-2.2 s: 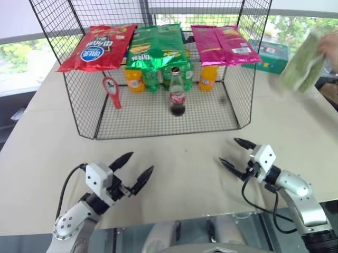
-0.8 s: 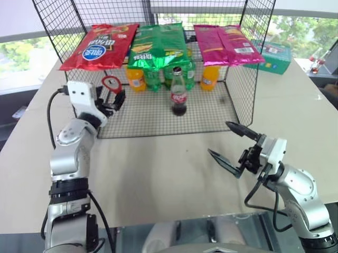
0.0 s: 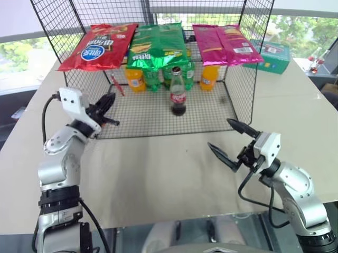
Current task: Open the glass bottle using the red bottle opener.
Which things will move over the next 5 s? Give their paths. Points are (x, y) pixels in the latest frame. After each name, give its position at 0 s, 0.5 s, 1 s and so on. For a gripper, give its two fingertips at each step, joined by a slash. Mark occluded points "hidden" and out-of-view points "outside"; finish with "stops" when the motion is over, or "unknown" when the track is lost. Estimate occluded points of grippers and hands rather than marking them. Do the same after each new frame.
red bottle opener: (117, 85) (117, 85) (118, 87) (119, 97) (149, 110) (172, 113) (175, 112) (188, 112) (208, 109) (212, 108) (218, 111)
glass cola bottle: (177, 93) (178, 93) (176, 94) (175, 94) (175, 94) (175, 94) (175, 94) (176, 93) (176, 93) (177, 95) (179, 115)
red bottle cap: (176, 69) (177, 69) (174, 69) (173, 69) (173, 69) (173, 69) (173, 69) (174, 69) (175, 68) (175, 71) (175, 91)
left gripper: (109, 94)/(115, 93) (108, 85)/(119, 89) (112, 82)/(121, 85) (117, 92)/(122, 92) (148, 103)/(152, 103) (171, 105)/(175, 105) (176, 104)/(177, 107) (171, 102)/(176, 111) (161, 94)/(180, 104) (169, 89)/(187, 99) (177, 107)/(190, 122)
right gripper: (227, 119)/(208, 142) (227, 121)/(208, 144) (225, 125)/(207, 148) (221, 132)/(205, 154) (196, 128)/(184, 146) (178, 120)/(168, 132) (175, 120)/(167, 126) (184, 121)/(180, 124) (202, 117)/(199, 118) (206, 116)/(202, 118) (212, 119)/(209, 120)

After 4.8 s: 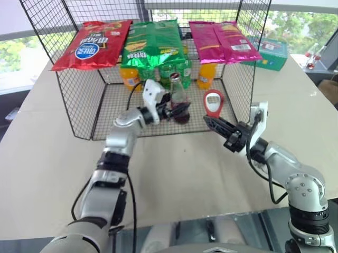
red bottle opener: (213, 108) (222, 113) (225, 115) (226, 117) (215, 107) (193, 119) (187, 122) (187, 122) (191, 120) (194, 119) (200, 120)
glass cola bottle: (179, 100) (179, 126) (179, 134) (180, 136) (180, 138) (180, 139) (180, 139) (180, 141) (184, 140) (189, 139) (195, 140)
red bottle cap: (174, 76) (176, 103) (177, 114) (179, 116) (179, 117) (178, 120) (178, 120) (180, 122) (183, 120) (185, 119) (191, 120)
left gripper: (173, 94)/(191, 103) (182, 113)/(191, 131) (186, 109)/(196, 132) (185, 115)/(194, 135) (187, 117)/(192, 131) (186, 119)/(192, 132) (185, 118)/(191, 129) (185, 121)/(191, 132) (188, 119)/(194, 131) (191, 118)/(197, 130) (196, 119)/(203, 131)
right gripper: (206, 116)/(203, 117) (216, 121)/(213, 123) (220, 123)/(216, 125) (221, 125)/(217, 126) (215, 111)/(209, 115) (195, 114)/(193, 122) (189, 115)/(188, 125) (190, 113)/(191, 121) (192, 110)/(194, 119) (195, 108)/(197, 117) (201, 109)/(203, 119)

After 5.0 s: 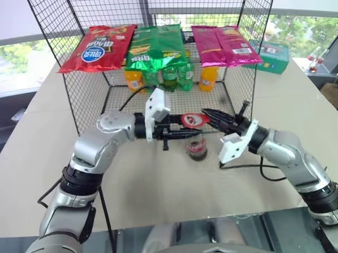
red bottle opener: (200, 120) (211, 117) (223, 115) (226, 117) (213, 128) (206, 119) (231, 106) (230, 144) (234, 145) stops
glass cola bottle: (195, 140) (196, 139) (196, 139) (196, 139) (197, 139) (198, 139) (199, 139) (198, 138) (199, 139) (201, 139) (204, 140)
left gripper: (196, 119)/(203, 131) (200, 119)/(205, 131) (203, 119)/(206, 131) (205, 118)/(208, 130) (206, 118)/(209, 130) (207, 118)/(211, 130) (209, 117)/(212, 129) (208, 117)/(211, 130) (205, 117)/(209, 131) (199, 115)/(206, 134) (193, 113)/(202, 137)
right gripper: (201, 109)/(203, 119) (214, 108)/(215, 118) (226, 107)/(227, 118) (229, 109)/(229, 120) (215, 119)/(218, 129) (210, 109)/(212, 120) (234, 104)/(231, 110) (236, 146)/(223, 153) (241, 140)/(219, 153) (236, 133)/(217, 148) (232, 125)/(215, 142)

